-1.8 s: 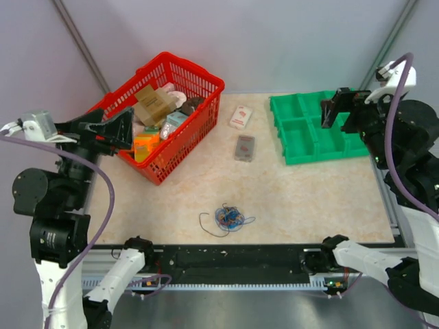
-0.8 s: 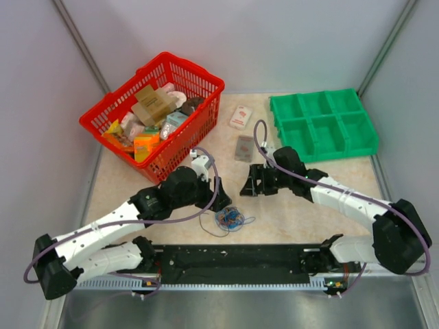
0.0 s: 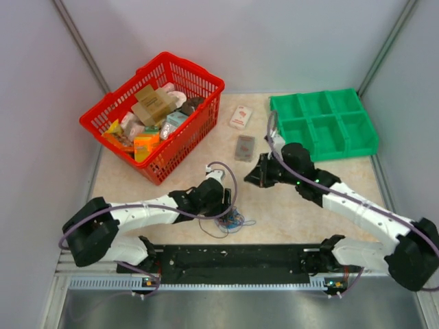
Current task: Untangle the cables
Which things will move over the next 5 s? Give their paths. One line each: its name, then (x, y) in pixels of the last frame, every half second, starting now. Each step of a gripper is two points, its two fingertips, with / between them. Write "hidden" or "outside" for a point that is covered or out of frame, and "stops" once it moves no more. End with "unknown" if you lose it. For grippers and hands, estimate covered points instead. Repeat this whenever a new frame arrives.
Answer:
tangled multicolored cable bundle: (227, 221) (230, 209) (228, 208) (265, 221) (294, 225) (284, 184) (266, 166) stops
thin yellow cable: (235, 208) (263, 158) (300, 136) (339, 136) (360, 131) (308, 106) (285, 129) (269, 158) (248, 171) (229, 185) (223, 195)
thin blue cable: (239, 222) (240, 213) (235, 211) (230, 209) (228, 207) (231, 207) (231, 207) (232, 208) (217, 193) (210, 179) (223, 181)
robot's left gripper: (217, 210)/(231, 212) (227, 201)/(231, 201) (220, 200)/(233, 201) (213, 203)/(225, 204) (211, 204)/(222, 205) (226, 189)/(235, 192) (215, 201)/(232, 204) (227, 202)/(227, 202) (198, 182)/(198, 182) (199, 168)/(199, 168) (216, 174)/(216, 174)
robot's right gripper: (245, 178)/(245, 178) (285, 126)/(285, 126) (341, 89)/(342, 89) (391, 44)/(391, 44) (421, 23)/(421, 23) (336, 31)/(336, 31) (304, 111)/(304, 111) (292, 179)/(292, 179) (269, 186)/(269, 186) (247, 182)/(267, 173) (223, 190)/(235, 178)

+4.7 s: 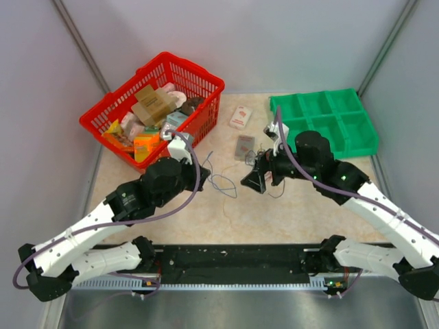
thin yellow cable: (228, 193) (219, 197) (211, 201) stops
thin blue cable: (218, 180) (227, 182) (237, 185) (235, 185) (235, 190) (235, 187) (243, 179) (290, 137) (304, 140) (296, 138) (296, 139)
robot's left gripper: (208, 171)/(208, 171) (220, 176)/(220, 176) (228, 178)/(228, 178) (228, 176)/(228, 176) (229, 176)/(229, 176) (228, 175)/(228, 175) (213, 170)/(229, 173) (206, 174)/(222, 177) (207, 180)/(222, 183) stops
robot's right gripper: (241, 181)/(256, 167) (219, 194)/(229, 182) (220, 197)/(226, 185) (228, 185)/(241, 174) (224, 183)/(231, 173) (223, 185)/(226, 179) (234, 169)/(234, 169) (294, 124)/(295, 124) (310, 120)/(311, 120) (290, 128)/(290, 128) (298, 132)/(299, 133)

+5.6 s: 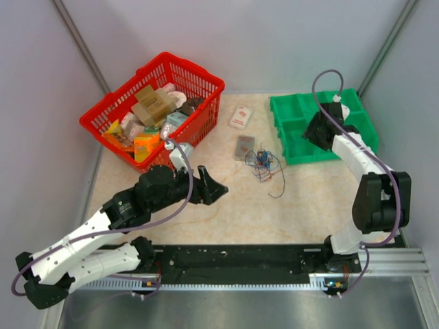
tangled multicolored cable bundle: (265, 165) (265, 165) (265, 165) (265, 165) (265, 165) (265, 165) (255, 190) (253, 197) (250, 193) (238, 176) (239, 191)
thin yellow cable: (211, 202) (211, 202) (211, 202) (211, 202) (211, 202) (211, 202) (199, 212) (196, 216) (196, 215) (193, 212) (193, 217)
robot's left gripper: (210, 185)/(227, 188) (212, 184)/(230, 187) (213, 184)/(231, 188) (212, 183)/(230, 187) (212, 185)/(231, 189) (214, 193)/(232, 196) (210, 185)/(226, 186) (234, 179)/(245, 183) (242, 178)/(243, 178) (233, 168)/(233, 168) (230, 175)/(230, 175)
robot's right gripper: (306, 137)/(317, 144) (309, 151)/(311, 153) (302, 145)/(302, 145) (296, 144)/(297, 144) (288, 138)/(301, 139) (256, 155)/(266, 153) (255, 181)/(255, 181) (252, 185)/(252, 185) (252, 187)/(252, 187) (256, 191)/(265, 190) (245, 184)/(253, 184)

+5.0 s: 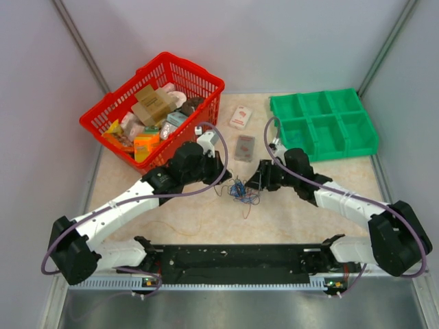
tangled multicolored cable bundle: (239, 191) (233, 190) (237, 189) (246, 187) (251, 189) stops
thin yellow cable: (193, 217) (193, 217) (197, 200) (202, 174) (205, 166) (209, 181) (210, 190) (211, 190) (206, 183) (224, 163) (281, 117)
robot's left gripper: (230, 175)/(230, 175) (234, 180)/(234, 180) (233, 178)/(233, 178) (185, 134)/(185, 134) (207, 135)/(207, 135) (219, 154)/(219, 154) (223, 158)/(223, 158) (221, 154)/(221, 154) (214, 150)/(214, 150) (203, 149)/(216, 148) (176, 149)/(194, 152)
robot's right gripper: (245, 184)/(254, 184) (234, 189)/(242, 187) (240, 181)/(241, 181) (260, 190)/(260, 190) (257, 181)/(275, 177) (234, 166)/(245, 147) (221, 173)/(225, 153) (213, 167)/(222, 154) (210, 162)/(215, 157) (215, 156)/(215, 156) (306, 85)/(306, 85)

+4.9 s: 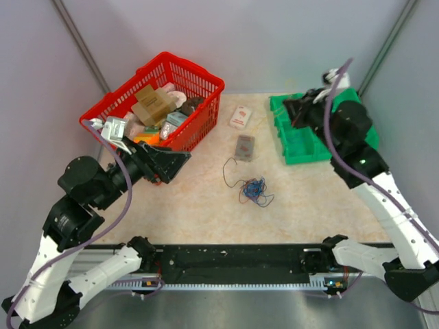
thin yellow cable: (272, 123) (316, 89) (329, 97) (339, 102) (334, 117) (328, 132) (311, 137) (307, 141) (309, 143) (313, 138) (314, 136)
robot's left gripper: (173, 147)/(190, 151) (204, 171)/(220, 172) (215, 179)/(229, 179) (218, 180)/(231, 180) (220, 181)/(233, 181) stops
robot's right gripper: (285, 99)/(285, 99) (344, 68)/(344, 69) (360, 74)/(360, 74) (374, 73)/(374, 73) (354, 109)/(355, 109) (365, 119)/(365, 119) (333, 125)/(333, 125) (325, 131)/(333, 133) (325, 126)/(344, 131) (288, 149)/(300, 149) (285, 152)/(292, 151)

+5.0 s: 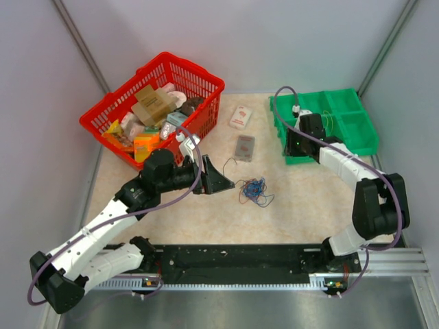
thin yellow cable: (314, 136) (315, 136) (317, 141) (322, 136) (321, 145) (320, 145) (321, 144) (329, 139) (327, 143) stops
robot's left gripper: (221, 184)/(234, 184) (221, 184)/(234, 185) (221, 185)/(234, 185) (219, 185)/(232, 186) (220, 185)/(234, 186) (222, 185)/(235, 186) (222, 186)/(235, 187) (223, 188)/(236, 188) (224, 189)/(237, 190) (228, 191)/(243, 194) (242, 185)/(258, 187)
robot's right gripper: (285, 151)/(292, 151) (287, 152)/(287, 152) (308, 134)/(308, 134) (325, 119)/(325, 119) (329, 126)/(329, 126) (303, 143)/(317, 147) (314, 149)/(314, 150) (330, 127)/(330, 127) (322, 134)/(322, 134) (322, 131)/(339, 138) (320, 129)/(337, 135)

